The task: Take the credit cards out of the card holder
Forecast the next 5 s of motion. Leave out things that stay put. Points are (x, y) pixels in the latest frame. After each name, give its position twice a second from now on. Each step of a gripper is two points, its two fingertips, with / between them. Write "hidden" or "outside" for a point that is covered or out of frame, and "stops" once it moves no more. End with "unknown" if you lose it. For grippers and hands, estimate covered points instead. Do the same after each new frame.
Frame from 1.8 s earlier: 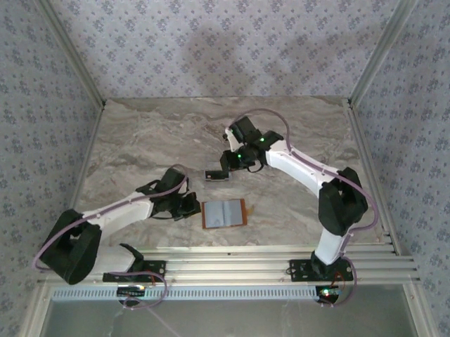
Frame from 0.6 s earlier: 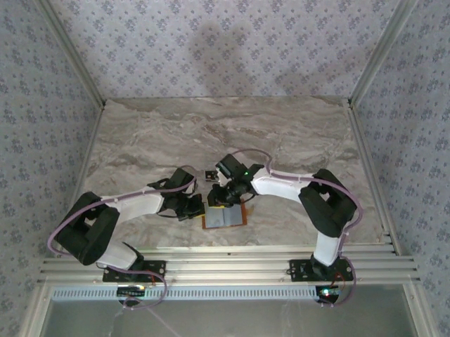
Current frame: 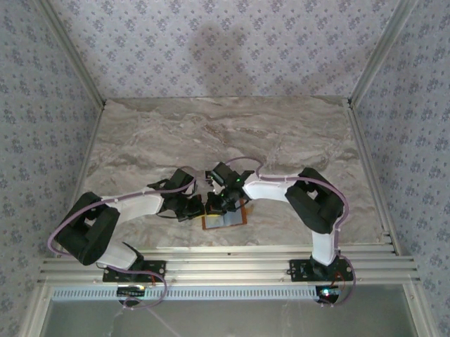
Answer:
robot's right gripper: (208, 214)/(209, 214) (210, 214)/(211, 214) (215, 213)/(221, 213) (228, 211)/(237, 210) (242, 211)/(252, 208) (230, 211)/(238, 211) (218, 209)/(222, 209) (219, 212)/(224, 212) stops

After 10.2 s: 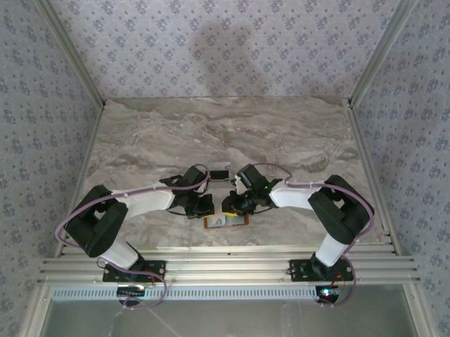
white card with dark print: (217, 214) (216, 213) (216, 213) (221, 211) (221, 211) (228, 209) (231, 187) (227, 174) (220, 166) stops
robot's left gripper: (212, 214)/(213, 214) (212, 214)/(213, 213) (212, 213)/(212, 213) (211, 214)/(211, 214) (211, 214)/(211, 214) (210, 214)/(211, 214) (207, 211)/(208, 211) (195, 210)/(197, 209) (183, 213)/(185, 212) (179, 216)/(181, 215) (178, 217)/(180, 216)
robot's right gripper: (222, 212)/(225, 213) (221, 209)/(223, 210) (221, 209)/(222, 209) (227, 208)/(228, 208) (224, 207)/(226, 208) (231, 207)/(231, 207) (235, 187)/(235, 187) (234, 175)/(234, 175) (223, 161)/(223, 161) (220, 162)/(220, 162) (220, 168)/(220, 164)

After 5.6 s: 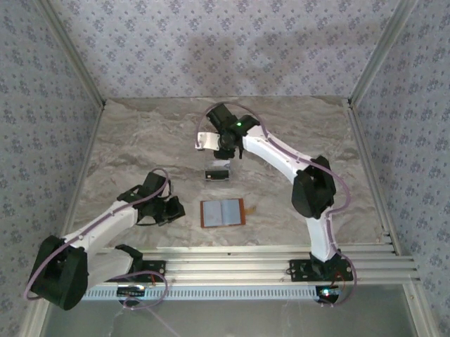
robot's left gripper: (182, 215)/(184, 214) (198, 211)/(199, 211) (206, 214)/(207, 213) (208, 217)/(209, 217) (208, 218)/(208, 218) (207, 218)/(207, 218) (207, 218)/(207, 217) (207, 218)/(207, 217) (206, 215)/(207, 215) (209, 211)/(209, 211) (210, 212)/(211, 212)
robot's right gripper: (219, 153)/(220, 147) (221, 155)/(225, 151) (222, 176)/(225, 175) (218, 201)/(220, 201) (214, 213)/(214, 213) (212, 215)/(212, 215) (218, 213)/(221, 213) (224, 210)/(233, 209) (242, 206)/(252, 204) (231, 204)/(236, 204) (218, 208)/(222, 208)

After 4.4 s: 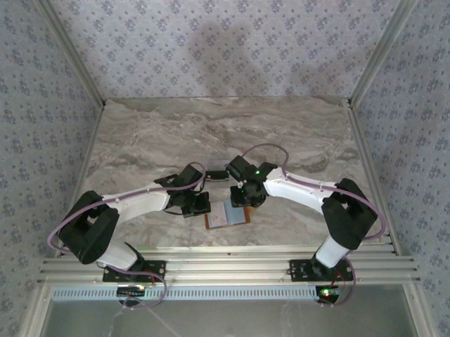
robot's right gripper: (237, 204)/(243, 203) (219, 207)/(222, 208) (220, 210)/(224, 210) (223, 209)/(227, 209) (220, 210)/(226, 210) (220, 211)/(225, 211) (220, 210)/(222, 210) stops

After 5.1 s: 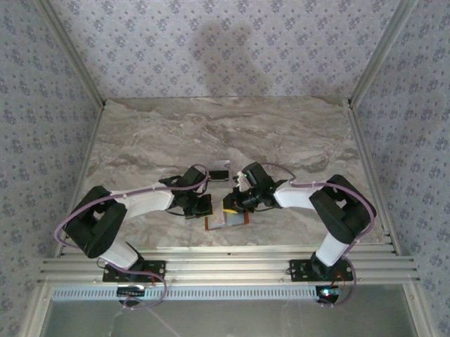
pale pink patterned card: (217, 213) (216, 214) (216, 214) (219, 214) (223, 212) (222, 212) (232, 203) (232, 179) (225, 161) (219, 156) (219, 162)
robot's left gripper: (210, 214)/(210, 214) (210, 214)/(210, 214) (210, 214)/(210, 214) (210, 215)/(211, 215) (210, 215)/(210, 215) (210, 215)/(210, 215) (210, 214)/(210, 214) (207, 209)/(207, 209) (193, 216)/(195, 216) (186, 217)/(188, 216) (184, 218)/(186, 217)
robot's right gripper: (222, 208)/(223, 209) (221, 209)/(222, 209) (221, 209)/(222, 210) (226, 209)/(226, 209) (227, 207)/(230, 208) (228, 209)/(228, 209) (237, 200)/(237, 200) (234, 174)/(234, 174) (227, 157)/(227, 157) (217, 147)/(217, 147) (217, 157)/(217, 157)

